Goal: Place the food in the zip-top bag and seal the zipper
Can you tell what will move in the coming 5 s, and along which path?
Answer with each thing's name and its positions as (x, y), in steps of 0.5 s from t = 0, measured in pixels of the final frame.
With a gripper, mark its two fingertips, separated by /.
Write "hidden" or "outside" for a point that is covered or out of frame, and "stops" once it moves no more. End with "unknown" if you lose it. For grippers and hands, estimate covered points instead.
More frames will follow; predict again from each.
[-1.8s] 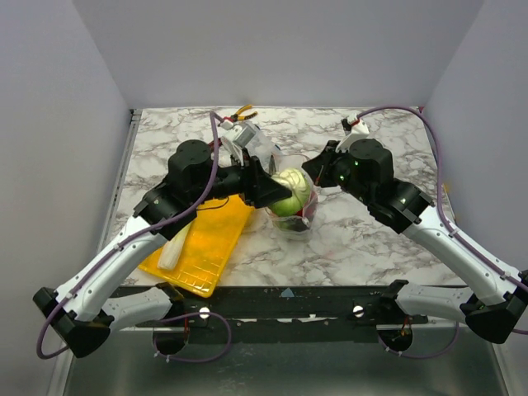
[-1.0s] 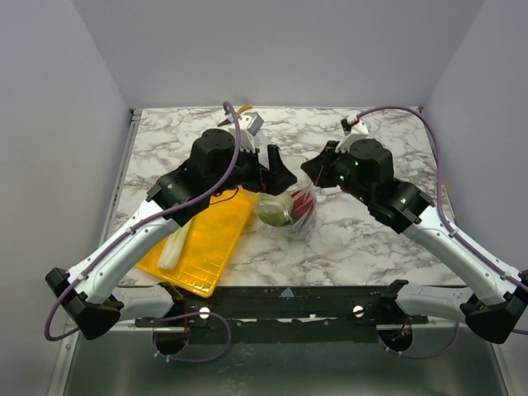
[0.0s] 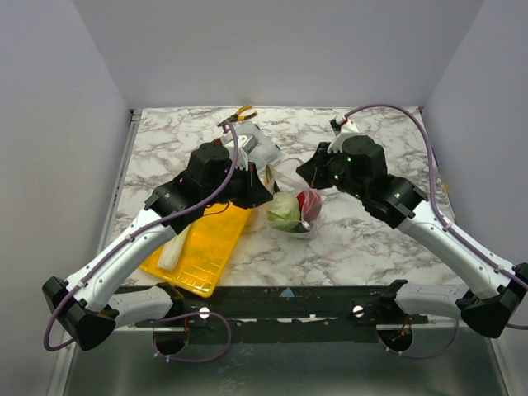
clear zip-top bag: (292, 200) (292, 195) (291, 191) (289, 191) (292, 207) (290, 217) (287, 223) (288, 224) (285, 232) stops
green cabbage: (283, 211) (286, 202) (285, 195) (279, 193) (276, 209) (275, 223) (271, 225) (270, 225) (269, 234) (266, 234) (262, 235)
red tomato: (309, 205) (305, 196) (303, 191) (301, 190) (296, 200) (291, 207) (290, 214) (287, 214) (287, 221) (288, 223) (283, 222)
robot's left gripper: (272, 196)/(273, 196) (271, 183)/(272, 183) (269, 176)/(269, 175) (264, 172)/(269, 166) (267, 149)/(279, 181) (293, 178)/(294, 210) (291, 193)/(292, 200) (293, 200)/(293, 201) (292, 209)/(292, 209) (291, 199)/(293, 220) (291, 198)/(293, 208)
robot's right gripper: (298, 169)/(298, 169) (292, 183)/(315, 173) (300, 213)/(315, 198) (310, 184)/(310, 184) (297, 192)/(297, 192) (293, 202)/(293, 202) (293, 203)/(293, 203) (291, 207)/(294, 201) (292, 207)/(292, 207) (290, 209)/(290, 209) (287, 208)/(287, 208)

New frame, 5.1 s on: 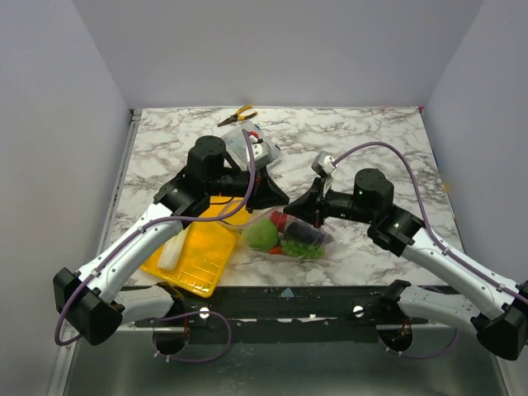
clear zip-top bag: (284, 234) (276, 263) (272, 278) (271, 279) (274, 277) (278, 269) (277, 226) (281, 217) (270, 209) (285, 217) (282, 215)
green cabbage: (261, 235) (255, 258) (252, 270) (252, 270) (255, 266) hidden (265, 207) (270, 212) (268, 204) (282, 212) (280, 205)
red tomato: (281, 222) (281, 255) (280, 272) (280, 273) (281, 267) (285, 258) (285, 237) (297, 230) (278, 224) (295, 237) (291, 234)
robot's left gripper: (289, 200)/(289, 200) (272, 193)/(278, 210) (243, 201)/(255, 212) (164, 184)/(186, 186) (143, 190)/(167, 189) (150, 190)/(173, 190) (207, 192)/(230, 198) (258, 202)/(260, 202) (277, 178)/(277, 178) (286, 195)/(289, 196) (257, 183)/(269, 199)
robot's right gripper: (284, 208)/(284, 208) (281, 205)/(281, 205) (265, 229)/(271, 221) (223, 261)/(247, 245) (220, 266)/(238, 253) (238, 245)/(238, 245) (285, 189)/(285, 189) (291, 183)/(291, 183) (273, 190)/(273, 190) (293, 195)/(293, 195) (295, 191)/(295, 191)

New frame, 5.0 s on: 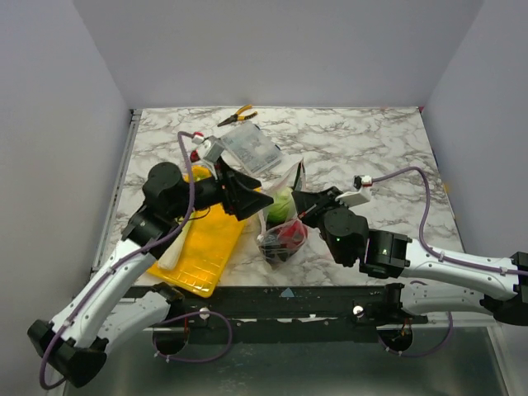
clear zip-top bag: (282, 215) (280, 216) (280, 216) (280, 215) (282, 215) (279, 219) (274, 223) (274, 233) (304, 221) (312, 251) (287, 256)
green cabbage: (280, 205) (279, 205) (279, 205) (278, 204) (280, 204) (272, 206) (261, 210) (263, 220) (308, 209) (321, 255) (292, 264)
red tomato: (291, 234) (290, 233) (289, 233) (287, 233) (288, 231) hidden hidden (287, 242) (305, 233) (299, 247) (276, 238)
robot's left gripper: (262, 183)/(274, 198) (247, 222)/(258, 242) (261, 226)/(271, 242) (254, 220)/(270, 238) (265, 226)/(266, 227) (271, 221)/(271, 223) (272, 235)/(273, 236) (268, 230)/(269, 232) (303, 183)/(304, 185) (294, 229)/(294, 231) (292, 219)/(292, 221)
robot's right gripper: (295, 191)/(295, 191) (295, 190)/(295, 190) (294, 190)/(294, 190) (295, 190)/(295, 190) (295, 190)/(296, 190) (272, 199)/(291, 180) (254, 248)/(254, 229) (271, 169)/(296, 153) (322, 137)/(351, 142) (318, 174)/(340, 156) (287, 213)/(296, 191)

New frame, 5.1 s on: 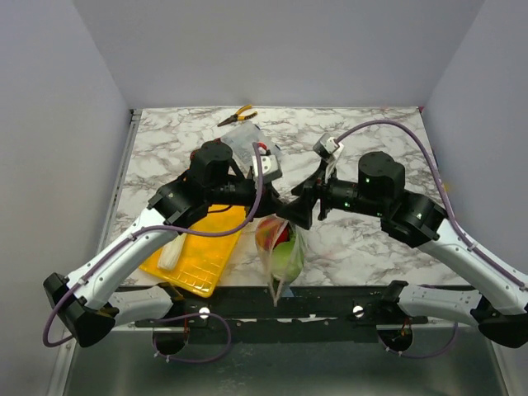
clear zip-top bag: (281, 253) (293, 229) (281, 243) (283, 245) (286, 249) (284, 250) (282, 252) (280, 253) (275, 255) (276, 232) (272, 223)
green cabbage: (286, 261) (305, 224) (294, 250) (295, 248) (293, 252) (293, 253) (293, 255) (291, 256) (286, 259) (287, 238) (286, 225)
red tomato: (272, 234) (274, 230) (262, 241) (262, 242) (262, 246) (262, 245) (261, 245) (261, 245) (257, 247) (255, 234) (255, 230)
robot's left gripper: (288, 206)/(288, 208) (273, 202)/(274, 203) (271, 204)/(272, 205) (266, 211)/(268, 217) (267, 210)/(271, 229) (270, 213)/(270, 216) (270, 218)/(270, 218) (269, 218)/(269, 218) (265, 215)/(265, 216) (250, 196)/(250, 196) (237, 188)/(238, 188)
robot's right gripper: (278, 209)/(291, 190) (269, 202)/(287, 184) (266, 224)/(279, 205) (275, 215)/(275, 215) (275, 220)/(275, 220) (275, 220)/(275, 220) (259, 219)/(266, 208) (256, 210)/(256, 209) (269, 216)/(269, 216) (289, 217)/(289, 216) (320, 224)/(320, 223)

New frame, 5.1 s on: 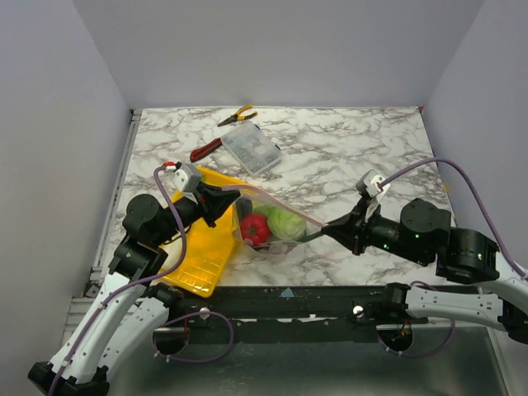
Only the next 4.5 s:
clear zip-top bag: (271, 221) (271, 226) (273, 227) (274, 228) (281, 223) (304, 211) (326, 207) stops
green cabbage: (286, 223) (283, 227) (286, 229) (286, 229) (292, 225) (314, 217) (337, 215) stops
red tomato: (255, 229) (252, 233) (256, 237) (256, 239) (262, 232) (287, 213) (316, 200) (321, 201) stops
robot's left gripper: (237, 189)/(237, 189) (240, 190)/(240, 190) (244, 197)/(245, 197) (245, 199)/(245, 199) (244, 200)/(245, 200) (222, 181)/(239, 197) (193, 185)/(216, 203) (163, 176)/(193, 194) (109, 180)/(151, 195) (99, 181)/(142, 193)
robot's right gripper: (324, 225)/(325, 225) (305, 237)/(321, 219) (268, 220)/(289, 200) (267, 213)/(280, 201) (278, 199)/(278, 199) (334, 173)/(334, 173) (354, 185)/(359, 186) (368, 152)/(395, 158) (420, 160)/(455, 164) (444, 160)/(478, 170)

